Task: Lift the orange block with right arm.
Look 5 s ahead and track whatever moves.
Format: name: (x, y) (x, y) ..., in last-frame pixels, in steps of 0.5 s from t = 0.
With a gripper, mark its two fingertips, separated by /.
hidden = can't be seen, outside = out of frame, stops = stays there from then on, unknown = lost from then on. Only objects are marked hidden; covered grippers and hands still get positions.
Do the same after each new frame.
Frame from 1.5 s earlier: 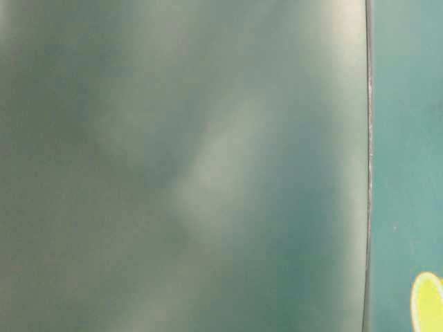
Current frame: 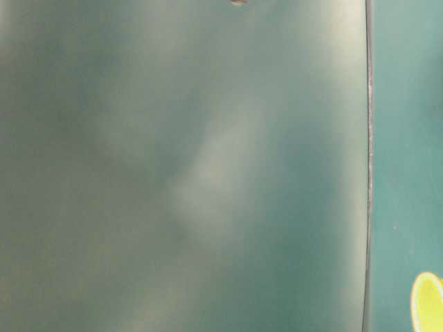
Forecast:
black robot gripper: (244, 2)/(242, 1) (290, 11)/(289, 8) (328, 19)/(328, 15) outside outside outside outside (347, 1)/(346, 0) outside outside outside

